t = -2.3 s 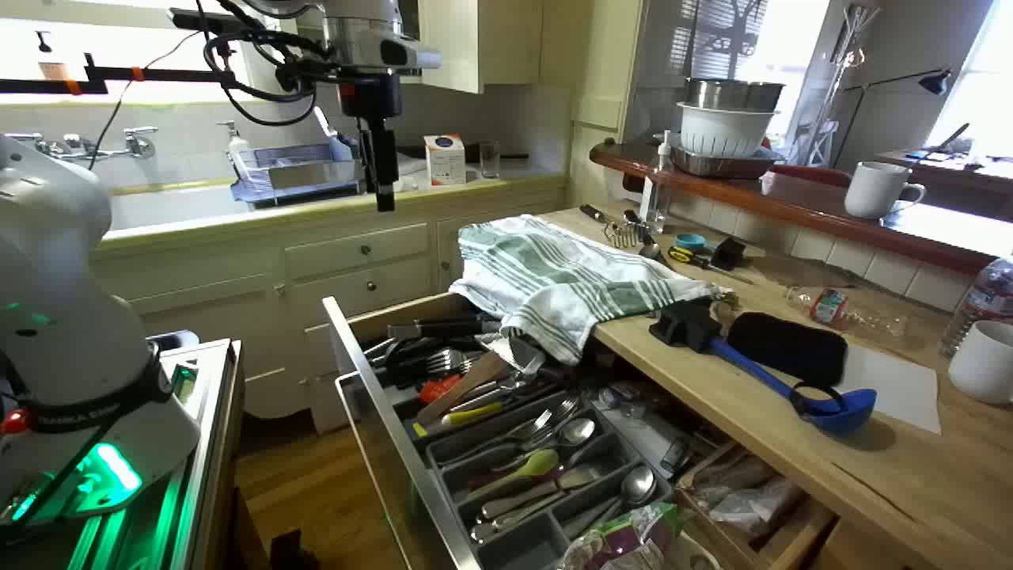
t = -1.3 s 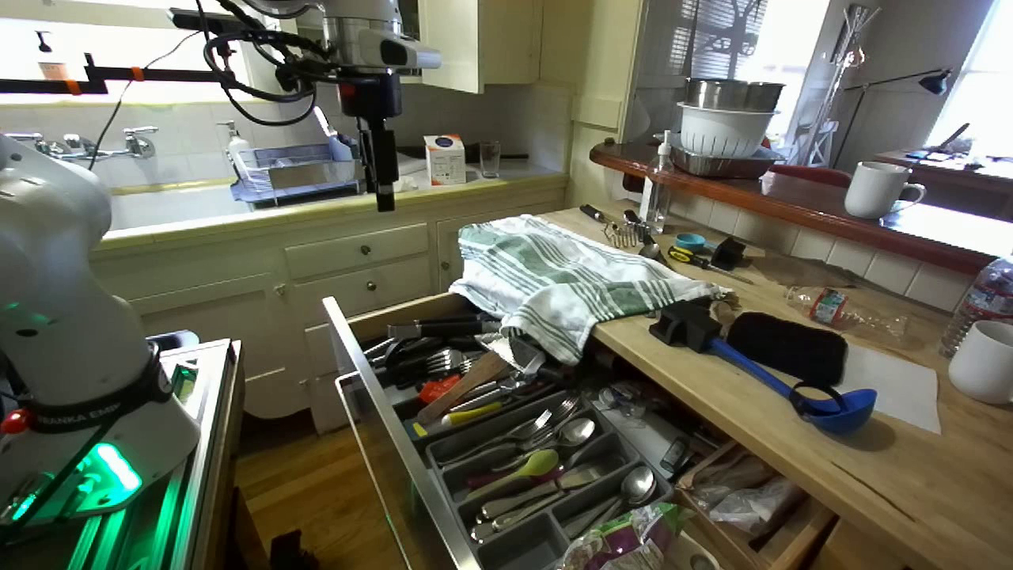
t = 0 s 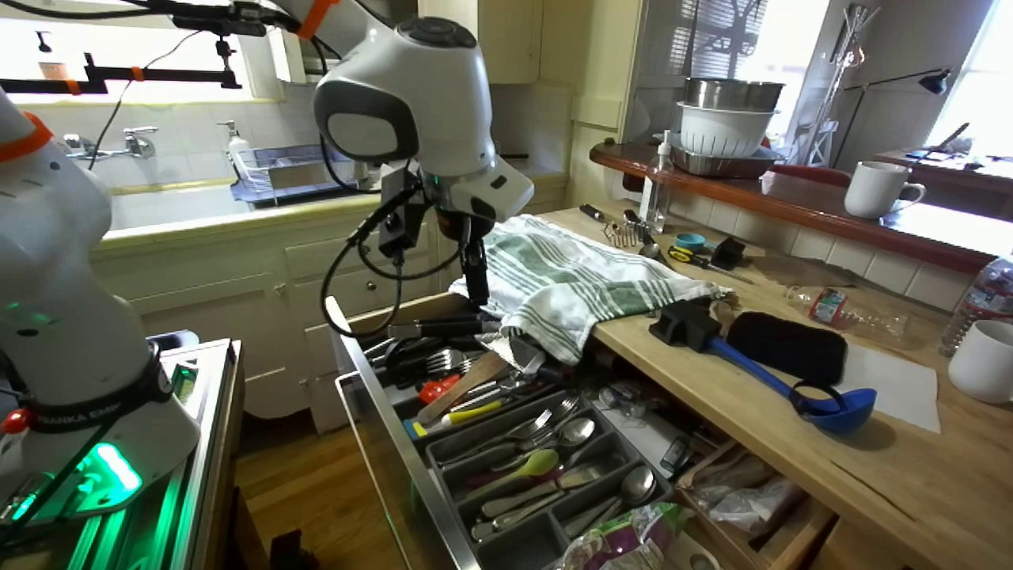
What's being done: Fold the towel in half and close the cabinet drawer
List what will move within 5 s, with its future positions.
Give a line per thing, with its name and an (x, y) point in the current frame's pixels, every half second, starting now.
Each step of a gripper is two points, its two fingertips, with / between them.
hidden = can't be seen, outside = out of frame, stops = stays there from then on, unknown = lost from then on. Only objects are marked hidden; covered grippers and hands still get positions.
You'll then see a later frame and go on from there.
gripper: (480, 305)/(472, 264) (483, 314)/(477, 273) (494, 320)/(494, 275) (502, 344)/(504, 297) (506, 350)/(510, 304) (511, 354)/(518, 308) (523, 347)/(533, 309) (537, 333)/(541, 321) (543, 320)/(544, 318) (561, 272)/(561, 270) (584, 235)/(584, 233)

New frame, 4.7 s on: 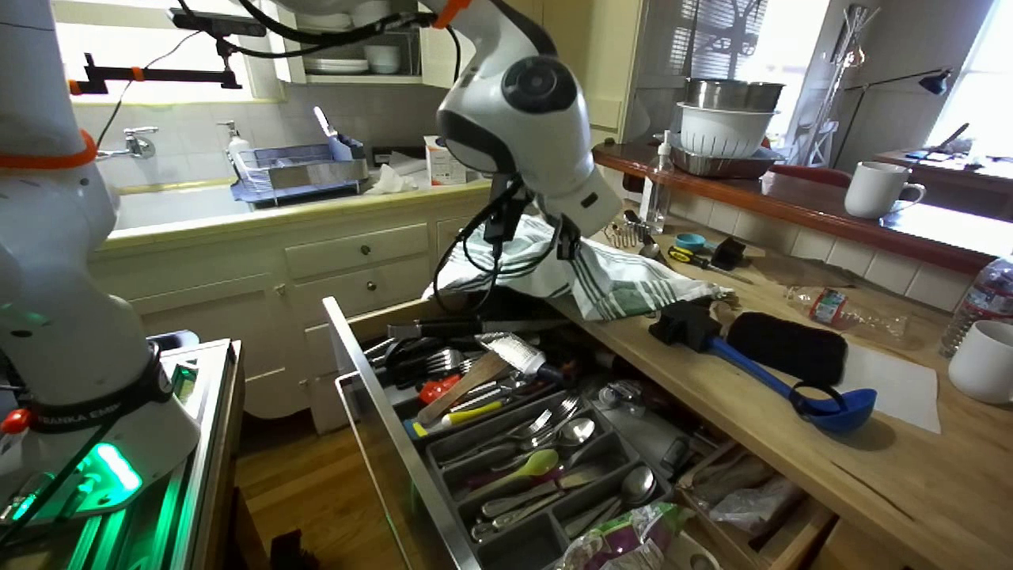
gripper: (574, 250)/(574, 248) (582, 237)/(582, 235) (612, 224)/(612, 222) (650, 213)/(649, 211) (660, 218)/(659, 216) (675, 248)/(675, 247) (670, 251)/(667, 229) (625, 198)/(633, 161) (586, 196)/(609, 165) (539, 250)/(567, 225) (539, 249)/(566, 223)

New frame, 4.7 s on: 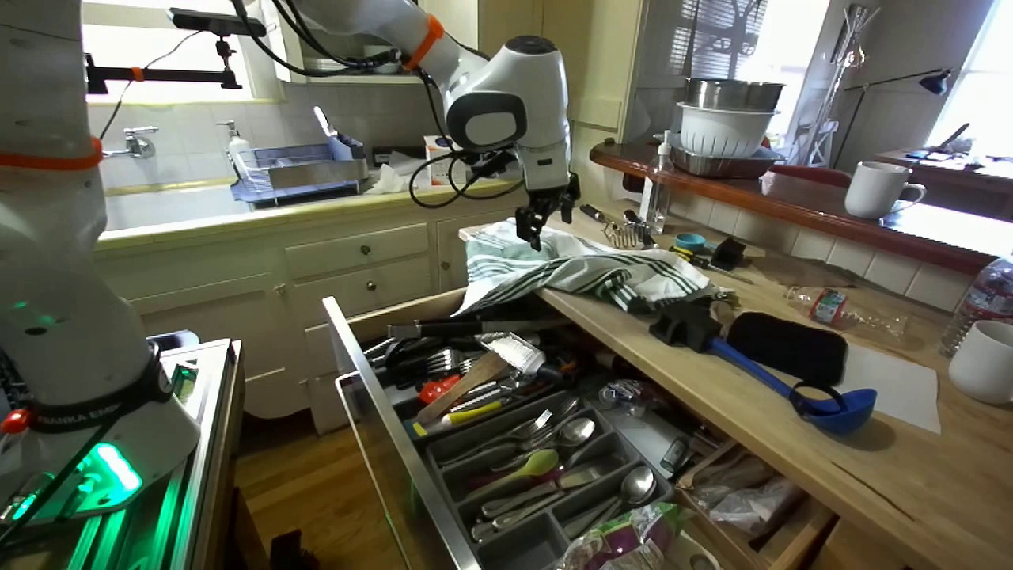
gripper: (538, 250)/(566, 225) (530, 250)/(556, 225) (482, 276)/(501, 251) (458, 303)/(471, 275) (459, 301)/(471, 274) (459, 300)/(471, 273) (445, 297)/(457, 273) (449, 317)/(460, 292) (454, 318)/(463, 294) (465, 323)/(472, 298) (473, 320)/(476, 305)

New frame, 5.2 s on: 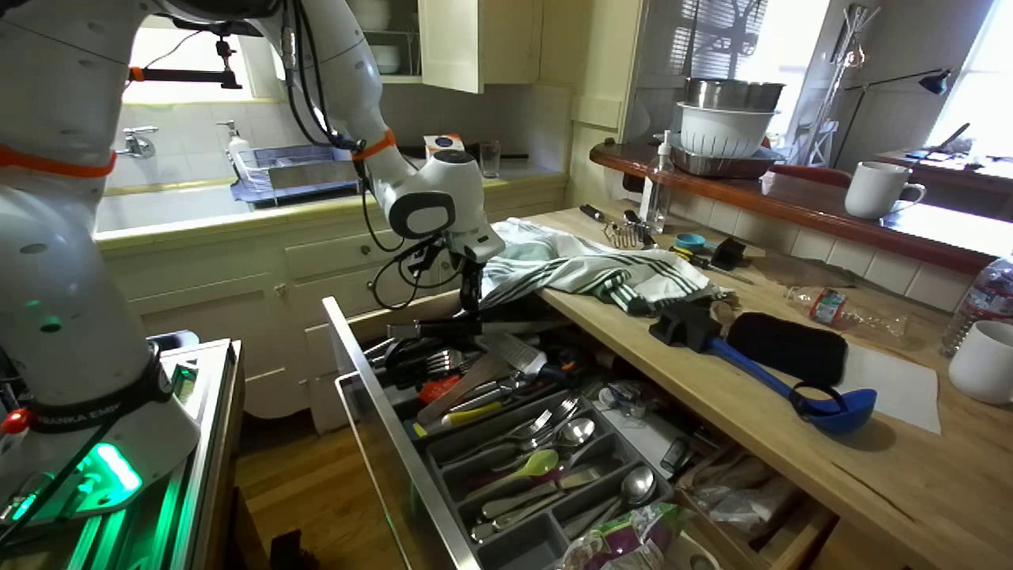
green and white striped towel: (581, 269) (580, 269) (579, 269) (587, 265) (591, 263) (594, 259) (599, 260) stops
gripper: (474, 316)/(477, 299) (475, 312)/(477, 300) (476, 299)/(476, 297) (493, 251)/(493, 250) (514, 222)/(514, 220) (531, 204)/(531, 203) (566, 196)/(566, 195) (562, 218)/(558, 211) (575, 204)/(565, 184) (528, 188)/(524, 166) (457, 212)/(452, 195)

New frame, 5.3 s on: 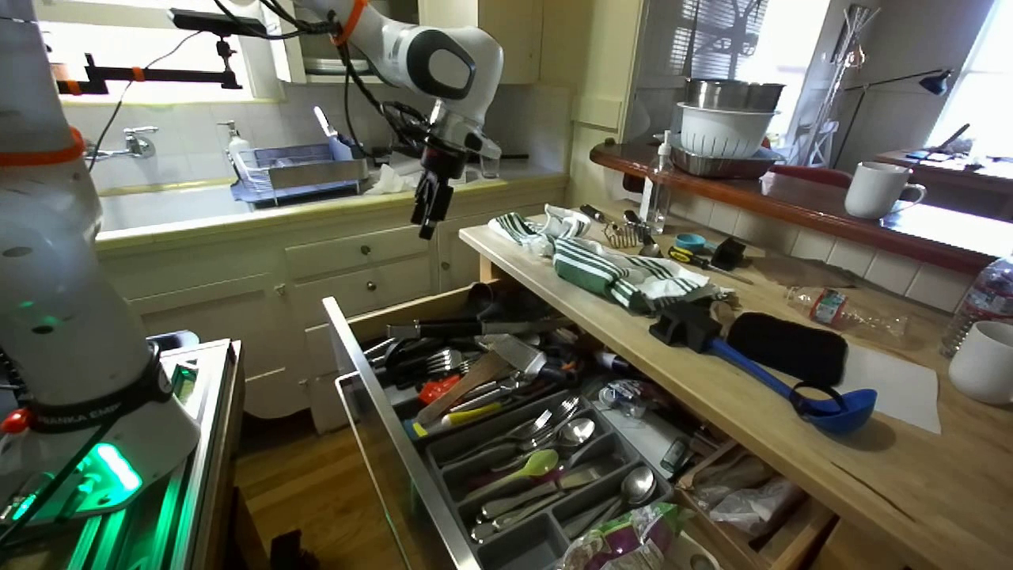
gripper: (426, 239)/(417, 225) (363, 275)/(352, 260) (359, 273)/(346, 258) (297, 305)/(288, 292) (300, 315)/(299, 313) (300, 315)/(300, 314) (294, 349)/(294, 349) (338, 375)/(338, 375) (351, 383)/(351, 382) (364, 388)/(364, 388) (389, 384)/(389, 383)

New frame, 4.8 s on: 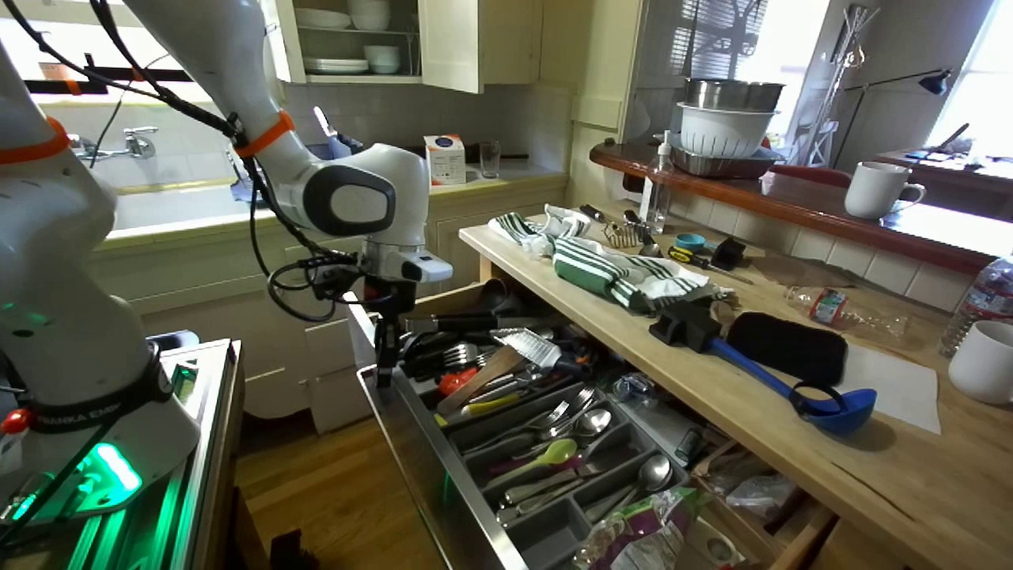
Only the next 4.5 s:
steel-front cutlery drawer: (552, 440) (557, 440) (563, 440) (587, 439) (614, 438) (635, 435) (645, 433) (655, 429) stops
gripper: (383, 386)/(383, 386) (390, 383)/(390, 383) (399, 386)/(399, 385) (447, 375)/(446, 375) (503, 357)/(503, 357) (492, 367)/(492, 367) (519, 347)/(519, 347) (545, 335)/(545, 335) (556, 341)/(554, 340) (508, 346)/(495, 331)

